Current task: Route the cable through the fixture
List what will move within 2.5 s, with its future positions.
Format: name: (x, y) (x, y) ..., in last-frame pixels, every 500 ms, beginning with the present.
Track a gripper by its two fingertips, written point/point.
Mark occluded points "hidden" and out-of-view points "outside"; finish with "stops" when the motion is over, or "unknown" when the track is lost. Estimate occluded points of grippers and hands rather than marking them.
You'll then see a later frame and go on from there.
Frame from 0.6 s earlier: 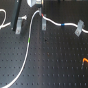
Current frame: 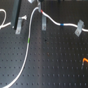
white cable with colored tape bands: (30, 23) (30, 23) (30, 24) (29, 25) (27, 27) (27, 28)
robot gripper: (39, 12)/(40, 10) (39, 12)/(40, 10) (39, 12)/(39, 11) (39, 13)/(39, 12) (39, 18)/(39, 16) (39, 21)/(39, 20)

